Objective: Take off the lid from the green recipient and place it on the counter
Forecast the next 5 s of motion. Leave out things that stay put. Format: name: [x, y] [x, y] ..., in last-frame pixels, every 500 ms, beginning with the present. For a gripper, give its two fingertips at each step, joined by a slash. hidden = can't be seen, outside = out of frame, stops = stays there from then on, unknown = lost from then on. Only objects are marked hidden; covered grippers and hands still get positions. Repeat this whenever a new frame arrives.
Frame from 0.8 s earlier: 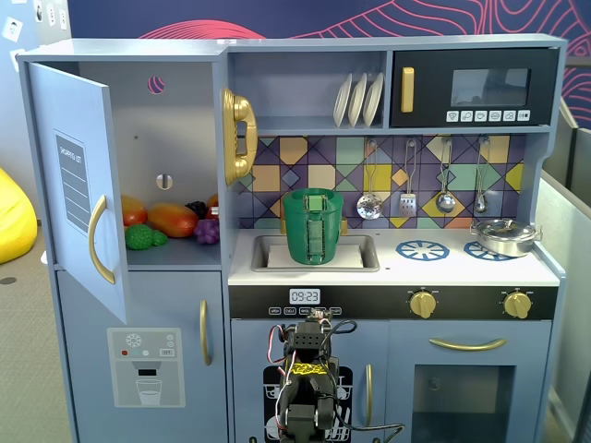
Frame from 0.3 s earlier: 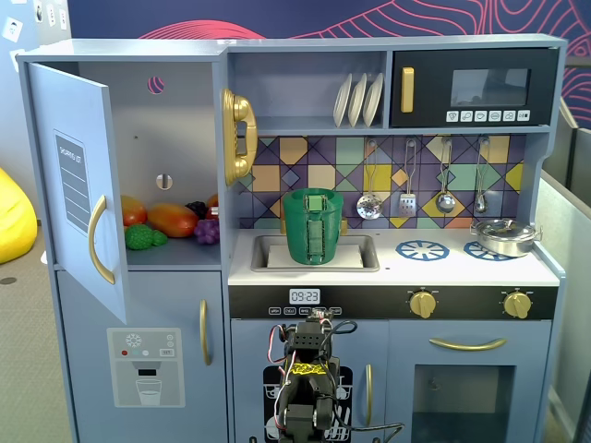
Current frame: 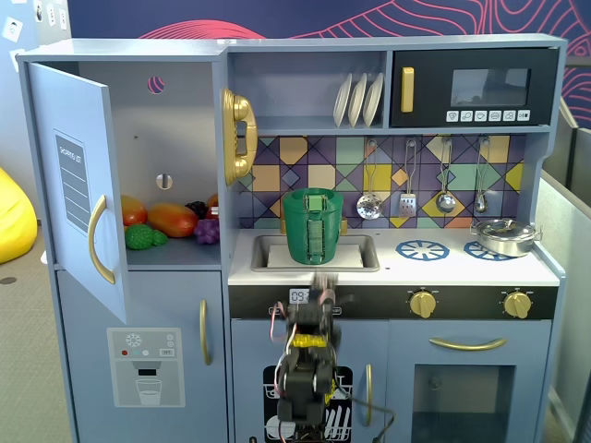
green lid: [313, 199] [313, 199] [313, 199] [313, 199] [325, 203] [392, 224] [432, 243] [429, 252] stops
black robot gripper: [315, 311]/[326, 311] [307, 210]/[327, 210] [307, 205]/[326, 205] [307, 200]/[325, 200] [316, 203]/[333, 203] [377, 225]/[394, 225] [415, 242]/[432, 242] [414, 252]/[431, 251] [409, 241]/[428, 238] [348, 232]/[373, 239] [319, 311]/[331, 312]

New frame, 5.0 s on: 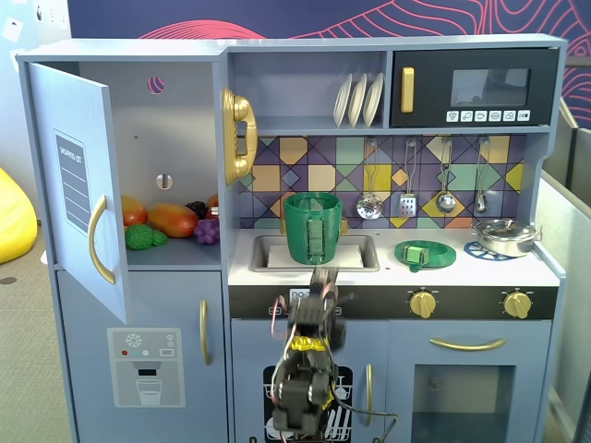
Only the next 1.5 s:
black robot gripper: [319, 311]/[331, 312] [307, 332]/[316, 332] stops

